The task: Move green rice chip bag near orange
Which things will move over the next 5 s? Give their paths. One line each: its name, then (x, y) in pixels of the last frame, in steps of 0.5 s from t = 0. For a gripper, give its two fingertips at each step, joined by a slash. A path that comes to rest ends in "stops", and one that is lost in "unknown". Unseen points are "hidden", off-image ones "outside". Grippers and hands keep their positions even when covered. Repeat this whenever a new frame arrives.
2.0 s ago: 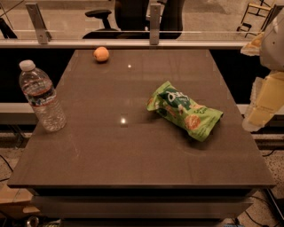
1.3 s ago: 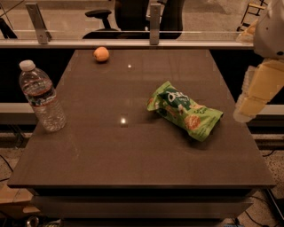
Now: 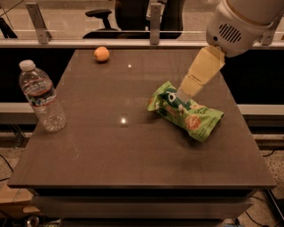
robot gripper: (182, 97)/(223, 43) (168, 101)/(216, 58) (157, 111)/(208, 73) (151, 118)/(203, 83) (152, 117)/(205, 80) (154, 116)/(204, 82) (158, 116)/(206, 84) (159, 118)/(204, 89) (162, 122)/(198, 97) (165, 123)/(194, 102) (168, 119)/(192, 102)

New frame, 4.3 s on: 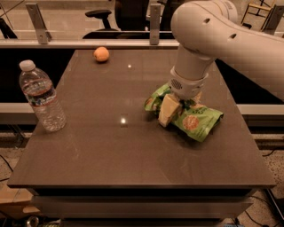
green rice chip bag: (184, 113) (185, 110) (187, 107) (188, 100) (189, 86) (190, 73) (189, 63) (192, 54) (189, 45) (181, 38) (170, 35)
robot gripper: (163, 125)/(195, 102) (167, 121)/(193, 102) (171, 117)/(191, 102) (174, 110)/(190, 97) (175, 96)/(191, 84) (176, 84)/(191, 72) (175, 75)/(189, 63) (176, 64)/(190, 53) (173, 55)/(186, 45) (166, 47)/(179, 38) (156, 44)/(169, 35)

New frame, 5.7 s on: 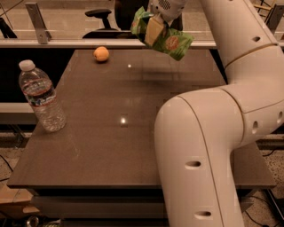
green rice chip bag: (162, 35) (157, 40) (156, 46) (157, 52) (158, 59) (155, 63) (149, 63) (144, 63) (142, 63) (141, 64) (140, 64)
robot gripper: (148, 45)/(161, 35) (145, 49)/(157, 40) (145, 55)/(156, 46) (146, 62)/(158, 52) (148, 68)/(159, 59) (145, 73)/(156, 63) (140, 74)/(151, 63) (137, 73)/(147, 63) (135, 74)/(146, 63) (134, 74)/(145, 64) (133, 74)/(144, 64)

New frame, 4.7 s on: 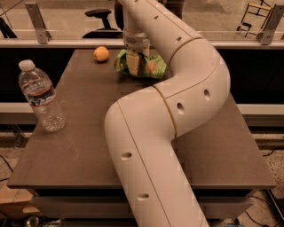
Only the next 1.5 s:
robot gripper: (134, 75)/(144, 65) (133, 74)/(144, 64) (129, 76)/(144, 61) (125, 79)/(146, 58)

